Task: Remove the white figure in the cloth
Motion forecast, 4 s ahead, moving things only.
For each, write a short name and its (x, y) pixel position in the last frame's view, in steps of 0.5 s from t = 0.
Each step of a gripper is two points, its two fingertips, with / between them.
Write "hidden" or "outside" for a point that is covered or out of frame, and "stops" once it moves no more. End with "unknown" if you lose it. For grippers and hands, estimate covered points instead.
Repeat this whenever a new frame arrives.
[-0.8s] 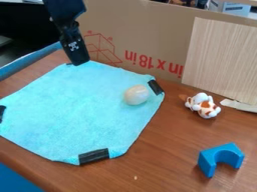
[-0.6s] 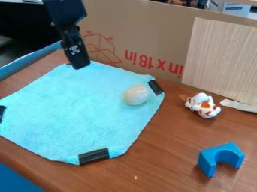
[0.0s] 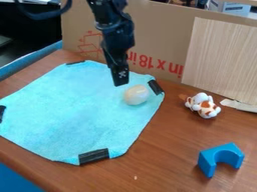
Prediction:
off-white egg-shaped toy: (137, 95) (137, 95) (137, 95) (136, 95) (134, 93) (131, 92) (138, 117) (138, 148) (139, 167)
black robot gripper: (122, 85)/(112, 69) (143, 90)/(134, 73) (141, 95)/(132, 79) (139, 100)/(131, 85) (138, 100)/(130, 89) (136, 100)/(128, 88) (139, 127)/(137, 113) (135, 160)/(136, 146) (135, 182)/(137, 166)

